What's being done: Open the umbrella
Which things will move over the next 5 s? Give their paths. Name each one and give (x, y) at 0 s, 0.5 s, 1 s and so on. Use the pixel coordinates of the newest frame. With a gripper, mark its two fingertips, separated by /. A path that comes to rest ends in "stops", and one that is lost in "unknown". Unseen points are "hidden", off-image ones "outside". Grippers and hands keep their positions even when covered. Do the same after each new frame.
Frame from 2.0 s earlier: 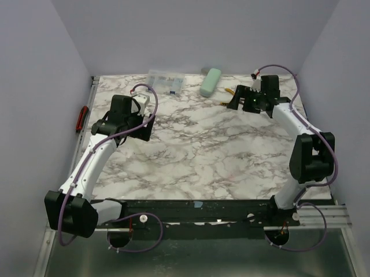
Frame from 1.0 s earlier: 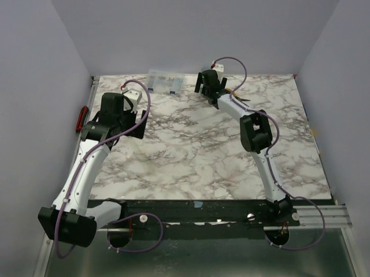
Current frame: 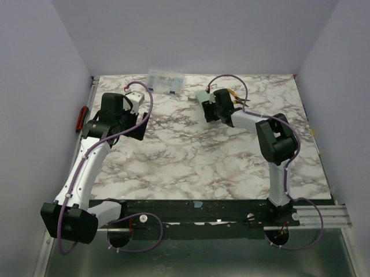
mint green zippered case: (208, 105) (211, 131) (213, 137) (213, 138) (213, 143) (219, 157) (221, 158) stops
robot's left gripper: (125, 123)/(145, 131) (138, 133)/(155, 143) (153, 133)/(164, 150) (162, 132)/(173, 147) (168, 131)/(177, 141) (184, 150)/(189, 154) (197, 155)/(200, 159) (200, 155)/(204, 160) (202, 155)/(204, 157) (199, 153)/(199, 153) (199, 157)/(200, 157)
robot's right gripper: (205, 117)/(215, 113) (215, 148)/(224, 139) (211, 143)/(221, 129) (207, 145)/(217, 133) (214, 151)/(219, 142) (222, 165)/(224, 155) (222, 166)/(224, 156) (221, 167)/(224, 157) (222, 168)/(225, 158) (222, 168)/(224, 158) (226, 168)/(224, 157)

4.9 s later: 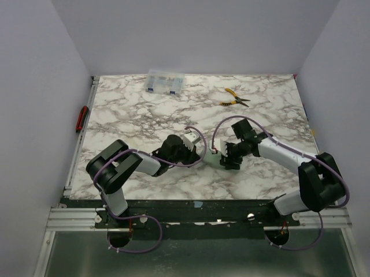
mint green zippered case: (221, 160) (220, 158) (219, 156) (218, 155) (223, 155) (230, 154) (234, 154) (235, 154) (230, 155) (226, 155) (222, 152)
robot's left gripper: (200, 156)/(200, 157) (200, 162)/(200, 162) (198, 158)/(198, 158) (197, 157)/(197, 157) (200, 160)/(200, 160) (212, 165)/(212, 165) (222, 168)/(222, 168) (221, 168)/(221, 168) (220, 165)/(220, 165) (217, 157)/(217, 157) (211, 151)/(211, 152)
robot's right gripper: (225, 169)/(224, 157) (229, 164)/(222, 154) (228, 160)/(220, 153) (225, 161)/(216, 148) (224, 145)/(232, 130) (229, 146)/(245, 147) (227, 150)/(240, 154) (229, 152)/(243, 154) (230, 155)/(234, 155) (225, 154)/(228, 153) (221, 152)/(229, 147)

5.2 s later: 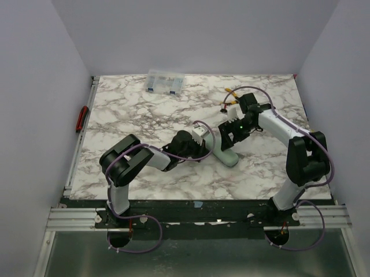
robot's left gripper: (210, 152)/(210, 153) (211, 153)/(211, 153) (204, 151)/(204, 151) (201, 153)/(201, 153) (201, 155)/(202, 155) (204, 159)/(204, 159) (213, 167)/(213, 167) (216, 167)/(216, 167) (212, 164)/(212, 164) (211, 155)/(211, 155) (214, 137)/(216, 140)
robot's right gripper: (221, 150)/(232, 143) (224, 159)/(236, 152) (230, 160)/(234, 155) (237, 162)/(237, 154) (233, 152)/(231, 137) (226, 133)/(239, 121) (227, 149)/(243, 154) (227, 155)/(233, 158) (229, 155)/(229, 155) stops

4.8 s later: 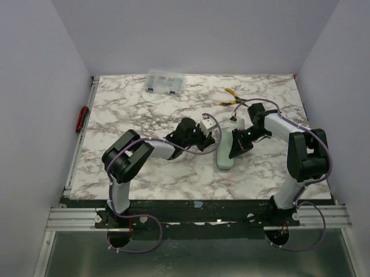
mint green zippered case: (225, 150) (225, 148) (224, 148) (225, 148) (226, 148) (226, 147) (224, 146) (222, 146) (220, 145) (214, 142) (212, 140)
folded lavender umbrella: hidden hidden hidden hidden hidden hidden hidden hidden (219, 147) (216, 144) (213, 143)
robot's left gripper: (214, 141)/(214, 141) (197, 127)/(208, 139) (181, 117)/(194, 130) (193, 133)/(204, 144) (222, 132)/(235, 147) (218, 136)/(232, 150) (219, 131)/(232, 146) (216, 132)/(229, 146) (208, 130)/(221, 145) (200, 128)/(214, 142) (192, 124)/(206, 137)
robot's right gripper: (231, 158)/(231, 158) (227, 151)/(234, 151) (222, 146)/(227, 147) (218, 139)/(223, 139) (237, 153)/(240, 155) (232, 153)/(235, 154) (231, 149)/(234, 151) (231, 150)/(234, 151) (231, 149)/(234, 151) (227, 145)/(231, 147) (225, 137)/(229, 140)

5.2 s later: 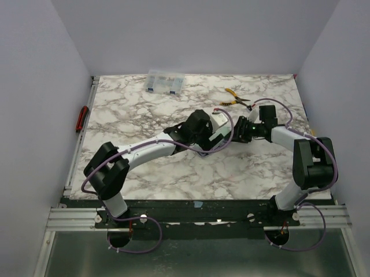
robot's left gripper: (200, 126)/(212, 142) (205, 129)/(215, 146) (198, 121)/(210, 137) (191, 107)/(204, 120) (186, 111)/(198, 119) (182, 112)/(196, 119) (176, 117)/(189, 128) (192, 135)/(193, 148) (209, 138)/(206, 150) (208, 142)/(208, 143) (207, 140)/(207, 140)
robot's right gripper: (225, 137)/(229, 139) (224, 136)/(227, 138) (224, 135)/(228, 137) (225, 132)/(229, 134) (220, 127)/(226, 120) (210, 135)/(213, 122) (212, 130)/(212, 125) (212, 129)/(212, 129) stops

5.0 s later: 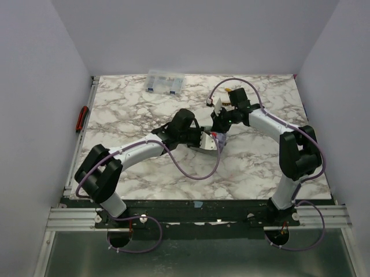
mint green zippered case: (208, 138) (221, 136) (256, 126) (268, 124) (269, 125) (269, 125) hidden hidden hidden (269, 125) (269, 125)
folded lavender umbrella: (208, 140) (199, 142) (186, 140) (181, 133) (189, 127) (196, 132) (198, 138) (198, 140) (197, 141) (198, 141) (197, 134)
robot's left gripper: (208, 138)/(208, 139) (203, 138)/(203, 138) (185, 140)/(185, 140) (181, 131)/(181, 131) (190, 120)/(190, 121) (198, 128)/(198, 128) (203, 136)/(203, 136) (184, 123)/(187, 146) (190, 133)/(191, 149) (191, 141)/(191, 147) (194, 136)/(195, 142)
robot's right gripper: (212, 130)/(212, 130) (222, 130)/(222, 130) (265, 122)/(267, 121) (260, 116)/(275, 108) (239, 107)/(250, 91) (216, 135)/(218, 110) (209, 148)/(206, 131) (208, 141)/(208, 137) (206, 143)/(206, 138) (207, 131)/(208, 105) (203, 145)/(203, 127)

